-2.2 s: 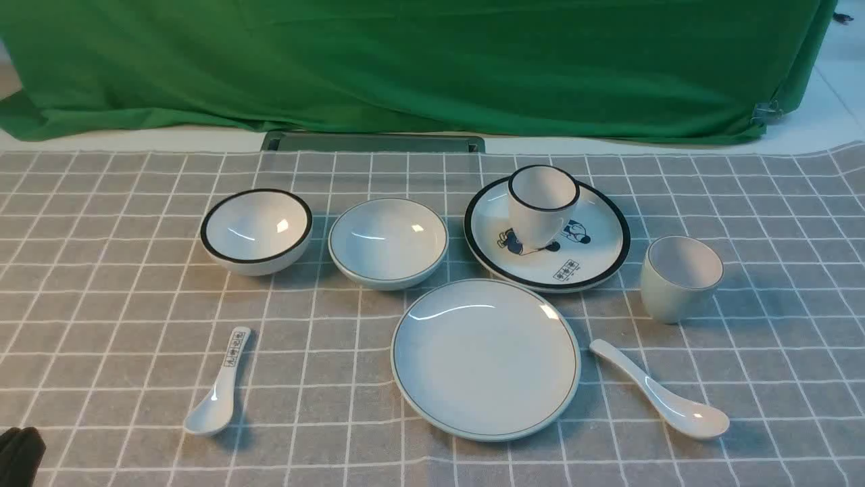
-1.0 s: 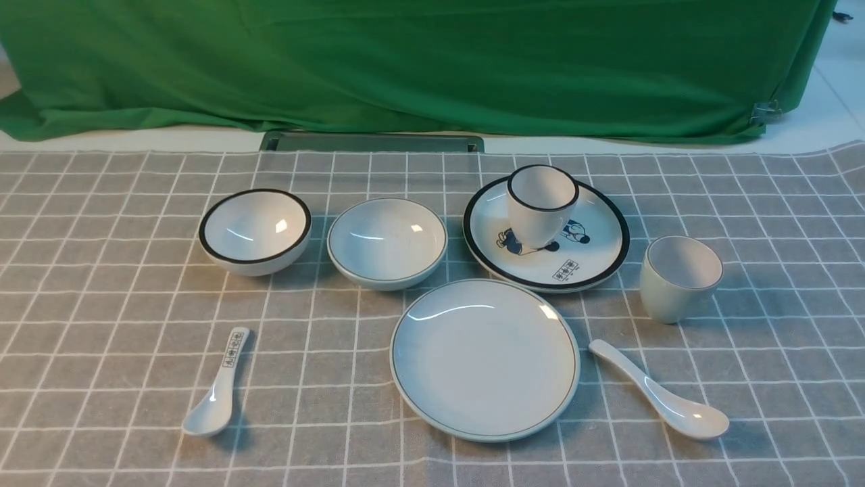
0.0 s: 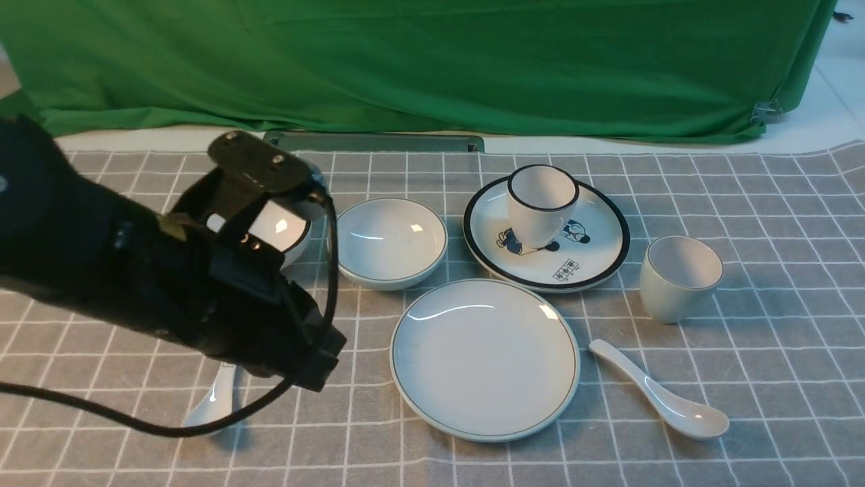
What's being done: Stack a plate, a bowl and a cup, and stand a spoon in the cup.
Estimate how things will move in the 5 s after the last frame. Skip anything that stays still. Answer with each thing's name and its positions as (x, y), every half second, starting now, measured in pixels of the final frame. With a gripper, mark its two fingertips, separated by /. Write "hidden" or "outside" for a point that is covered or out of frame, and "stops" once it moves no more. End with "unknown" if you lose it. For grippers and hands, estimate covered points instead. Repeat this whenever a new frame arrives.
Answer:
pale bowl with thin rim: (388, 243) (388, 243) (388, 243) (388, 243) (388, 243) (411, 260) (491, 334) stops
robot's left gripper: (320, 330)/(321, 331) (358, 292)/(359, 293) (420, 257)/(427, 269) (418, 238)/(436, 270) (414, 256)/(427, 273) (441, 248)/(442, 250) (531, 363)/(531, 365) (517, 362)/(518, 366) (512, 336)/(531, 382) (464, 227)/(468, 233) (290, 298)/(291, 300)
robot's right gripper: outside outside outside outside outside outside outside outside (832, 430)/outside (690, 286)/(729, 256) (629, 273)/(659, 254)

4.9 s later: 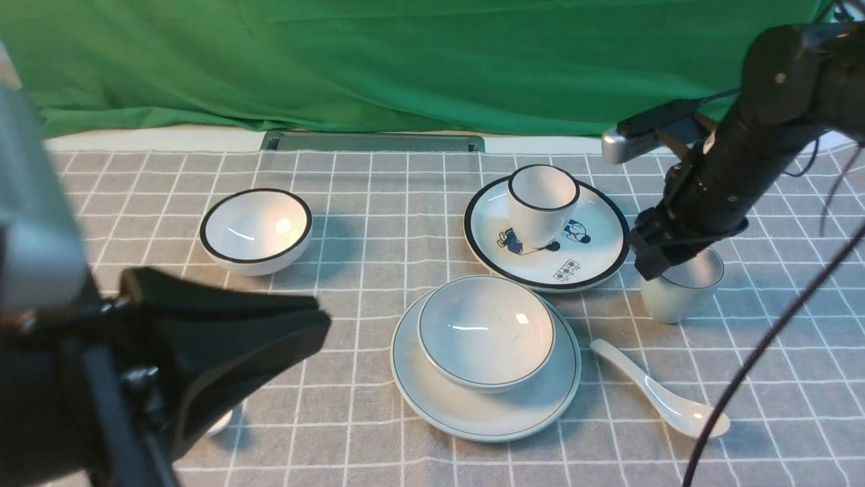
pale cup with thin rim: (681, 279) (685, 280) (535, 281) (507, 310) (494, 323) stops
plain white ceramic spoon: (661, 392) (661, 392) (661, 392) (661, 392) (661, 392) (661, 392) (663, 392) (683, 391) (647, 349) (514, 249) (488, 247)
robot's left gripper: (309, 287)/(310, 288) (288, 298)/(290, 300) (288, 298)/(289, 299) (287, 307)/(288, 309) stops
robot's right gripper: (638, 269)/(669, 249) (641, 299)/(647, 295) (488, 305)/(494, 299) (464, 339)/(469, 334) (443, 346)/(474, 319) (589, 276)/(618, 245) (615, 381)/(643, 355) (611, 373)/(626, 357) (575, 246)/(591, 237) (469, 196)/(489, 186) (472, 206)/(489, 199)

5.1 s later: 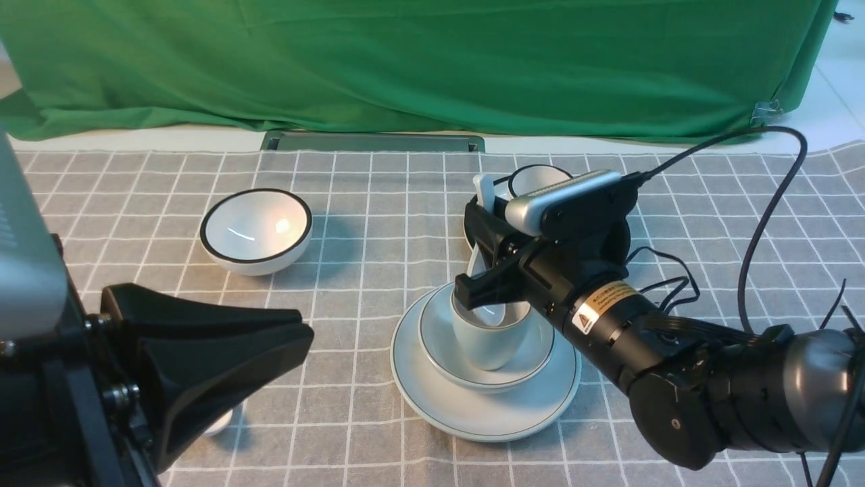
plain white ceramic spoon: (488, 252) (485, 273) stops
robot's left gripper: (283, 304)/(285, 306) (283, 305)/(284, 307) (195, 385)/(196, 387) (224, 470)/(225, 472) outside outside outside outside (66, 358)/(67, 358) (3, 444)/(5, 444) (1, 443)/(3, 443)
robot's right gripper: (470, 213)/(486, 206) (464, 240)/(495, 226) (554, 289)/(587, 265) (664, 379)/(696, 348) (799, 356)/(803, 353) outside stops

